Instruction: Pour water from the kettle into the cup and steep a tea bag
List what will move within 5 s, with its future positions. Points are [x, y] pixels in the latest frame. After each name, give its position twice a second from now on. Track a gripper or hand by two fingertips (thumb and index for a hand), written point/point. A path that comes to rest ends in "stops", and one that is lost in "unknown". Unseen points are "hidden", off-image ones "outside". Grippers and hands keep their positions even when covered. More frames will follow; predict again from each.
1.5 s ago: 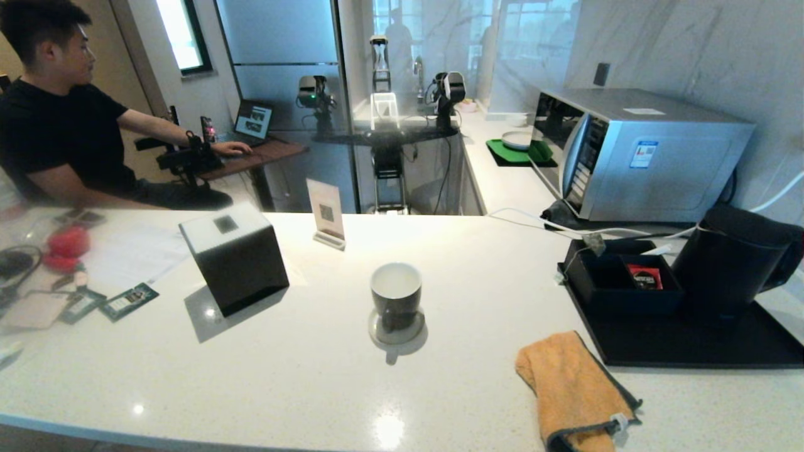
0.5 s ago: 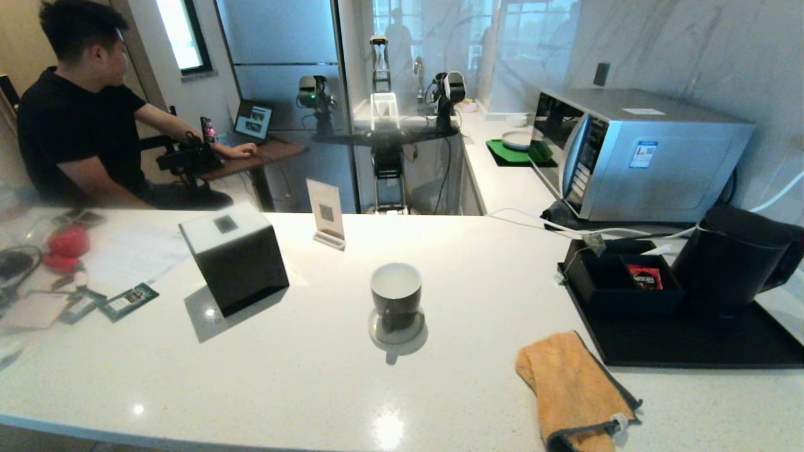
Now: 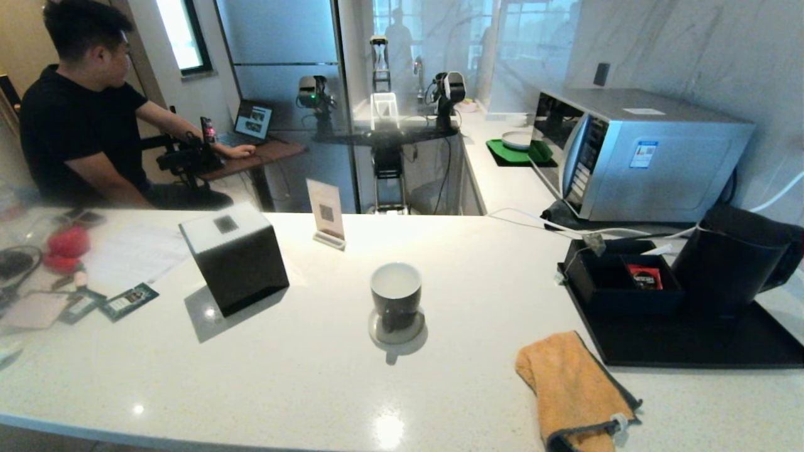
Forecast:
black electric kettle: [734, 264] [709, 264] [684, 264] [677, 264] stops
hand on the right: [247, 153]/[258, 151] [223, 140]/[231, 142] [198, 127]/[205, 134] [190, 122]/[198, 131] [190, 122]/[198, 130] [186, 116]/[195, 123] [180, 105]/[190, 112] [197, 88]/[205, 98] [211, 84]/[218, 94] [223, 86]/[229, 96] [230, 83]/[236, 93]
hand on the left: outside outside [226, 152]/[236, 147] [226, 152]/[236, 147] [226, 152]/[236, 147] [201, 140]/[210, 139] [160, 121]/[167, 127] [147, 112]/[156, 117] [148, 105]/[159, 113] [154, 102]/[168, 112] [160, 101]/[169, 111]
robot's right gripper: outside outside outside outside outside outside outside outside outside [766, 314]/outside [731, 300]/outside

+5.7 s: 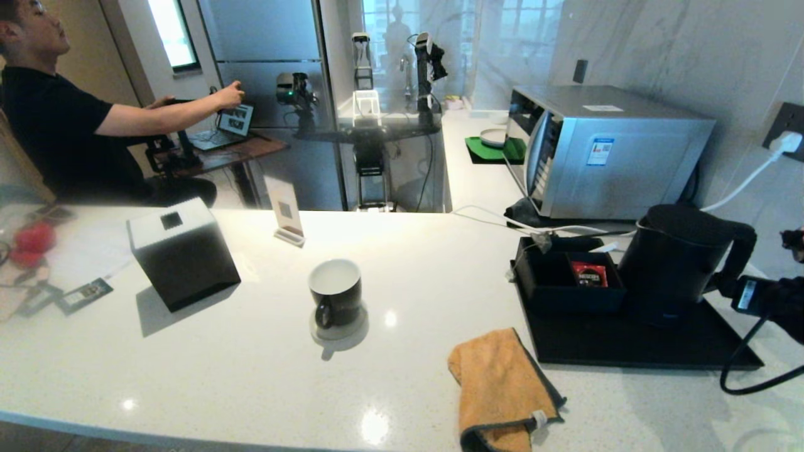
hand on the right: [237, 83]/[244, 93] [243, 86]/[249, 96] [248, 89]/[253, 100] [249, 88]/[254, 99] [250, 88]/[256, 98] stops
hand on the left: [168, 97]/[176, 104] [169, 98]/[178, 106] [172, 99]/[181, 106] [174, 99]/[183, 105] [176, 99]/[185, 105] [179, 99]/[188, 105] stops
robot's right gripper: [714, 276]/[791, 291] [726, 273]/[803, 288] [719, 260]/[792, 276] [713, 254]/[783, 270] [708, 244]/[774, 260] [707, 239]/[772, 256] [707, 236]/[772, 252] [707, 231]/[771, 247] [723, 237]/[751, 244] [731, 239]/[748, 244] [740, 237]/[758, 241]

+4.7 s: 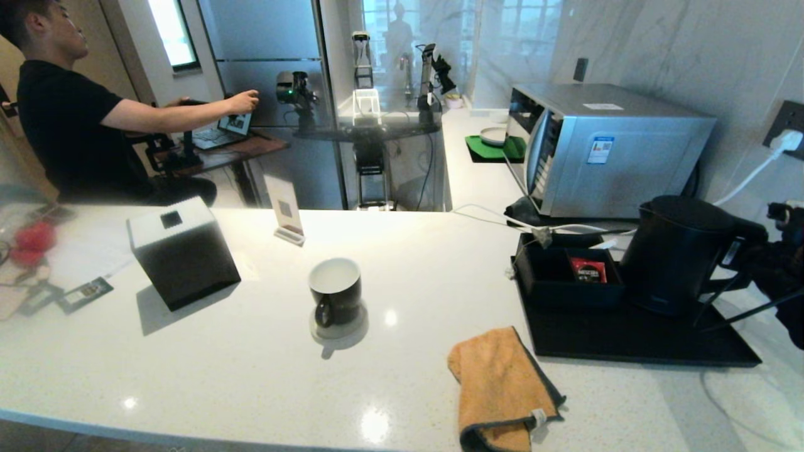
black electric kettle: [683, 255] [695, 254] [706, 249] [710, 246] [694, 248] [668, 256] [663, 263] [664, 266] [668, 270] stops
hand on the right: [255, 92]/[259, 100] [255, 90]/[258, 100] [252, 88]/[256, 99] [245, 83]/[250, 95] [238, 84]/[244, 95] [242, 94]/[248, 104] [247, 101]/[254, 111] [252, 108]/[258, 117] [255, 113]/[260, 122] [263, 116]/[268, 125] [282, 118]/[287, 128]
hand on the left: [183, 99]/[192, 105] [183, 99]/[192, 105] [180, 99]/[189, 105] [172, 99]/[181, 105] [165, 99]/[174, 107] [169, 102]/[178, 110] [180, 105]/[188, 112] [189, 106]/[197, 113] [195, 108]/[204, 115] [205, 110]/[213, 116] [226, 110]/[234, 117]
robot's right gripper: [734, 238]/[752, 242] [748, 232]/[767, 237] [767, 227]/[788, 233] [781, 224]/[802, 229] [764, 217]/[785, 222] [718, 224]/[737, 228] [719, 224]/[738, 228] [720, 226]/[739, 230] [722, 229]/[741, 233] stops

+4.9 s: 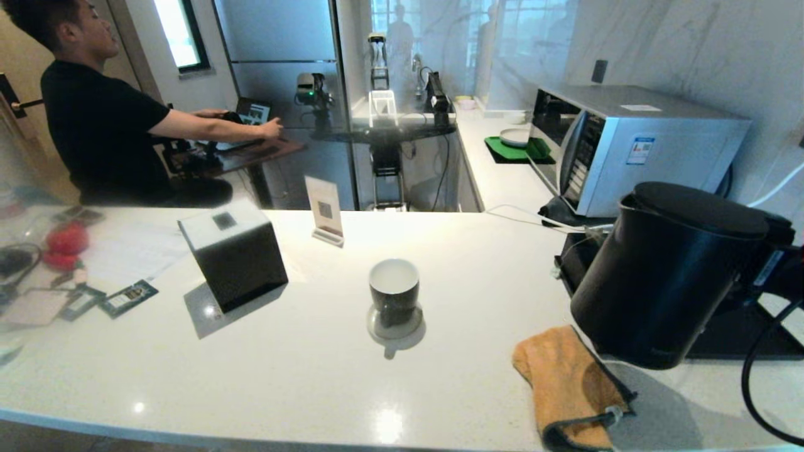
black electric kettle: [668, 272] [669, 272] [669, 270] [658, 254] [636, 244] [605, 234] [577, 235] [567, 239] [561, 242] [557, 245] [551, 243]
hand on the right: [278, 118]/[283, 128] [292, 119]/[297, 128] [305, 119]/[310, 128] [305, 117]/[310, 126] [303, 114]/[308, 122] [298, 107]/[304, 116] [284, 94]/[291, 104] [281, 95]/[288, 103] [281, 100]/[289, 107] [281, 106]/[290, 111] [281, 113]/[290, 116]
hand on the left: [221, 110]/[230, 117] [238, 110]/[247, 116] [253, 110]/[261, 116] [252, 110]/[261, 115] [249, 107]/[258, 113] [241, 105]/[250, 111] [226, 103]/[235, 110] [224, 101]/[232, 108] [227, 98]/[233, 107] [230, 97]/[236, 105] [234, 97]/[242, 101]
robot's right gripper: [722, 233]/[741, 237] [722, 233]/[741, 237] [722, 229]/[742, 233] [711, 208]/[730, 211] [686, 194]/[705, 195] [648, 185]/[666, 183] [616, 185]/[633, 181] [604, 184]/[620, 179] [592, 185]/[607, 178] [579, 187]/[593, 178] [571, 178]/[584, 168]

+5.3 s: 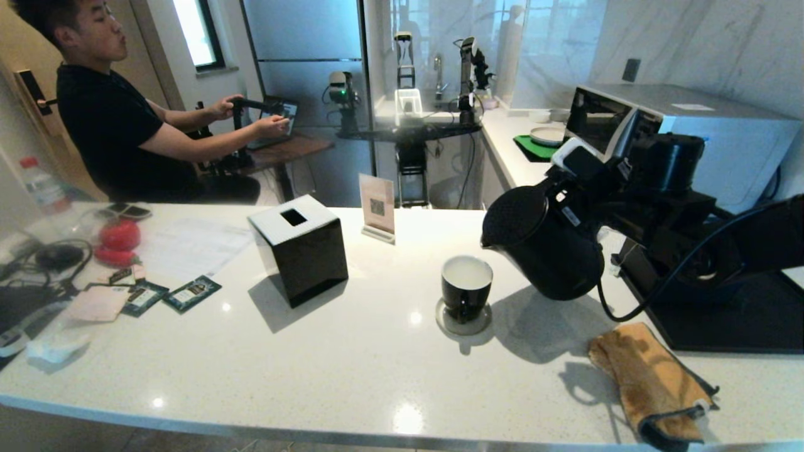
hand on the right: [280, 117]/[289, 121] [282, 119]/[291, 124] [284, 121]/[293, 127] [285, 123]/[295, 131] [285, 124]/[295, 130] [285, 124]/[295, 130] [285, 122]/[295, 127] [285, 114]/[296, 115] [288, 108]/[297, 109] [291, 104]/[298, 110] [293, 101]/[299, 111]
robot's right gripper: [563, 178]/[576, 167] [557, 180]/[568, 169] [554, 181]/[565, 169] [548, 178]/[558, 166] [547, 175]/[556, 163] [546, 175]/[555, 163] [546, 174]/[555, 162] [546, 173]/[554, 161] [543, 173]/[551, 161] stops

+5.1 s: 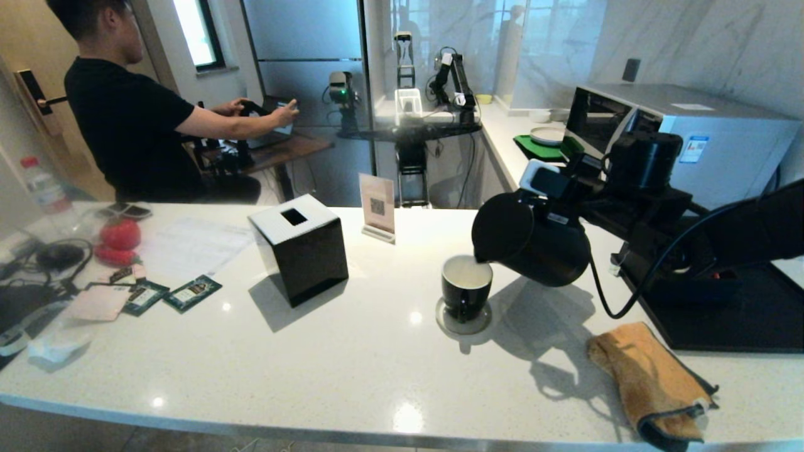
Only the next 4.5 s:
black electric kettle: [534, 236] [535, 235] [534, 230] [541, 225] [559, 209] [601, 192] [670, 174] [727, 180] [776, 203] [800, 226]
hand on the right: [294, 100]/[299, 112] [297, 105]/[301, 115] [300, 106]/[303, 116] [302, 107]/[304, 117] [302, 107]/[305, 117] [302, 106]/[305, 116] [301, 105]/[304, 115] [295, 100]/[299, 110] [286, 92]/[291, 103] [285, 86]/[291, 98]
hand on the left: [239, 102]/[247, 105] [241, 102]/[250, 107] [245, 103]/[253, 108] [248, 104]/[256, 109] [248, 105]/[257, 110] [247, 105]/[256, 110] [245, 103]/[254, 110] [237, 101]/[245, 108] [226, 99]/[233, 107] [221, 97]/[227, 106]
robot's right gripper: [539, 174]/[546, 162] [542, 172]/[549, 160] [547, 165]/[556, 153] [553, 169]/[563, 159] [576, 166]/[588, 158] [642, 147]/[657, 144] [717, 142]/[735, 143] outside outside outside

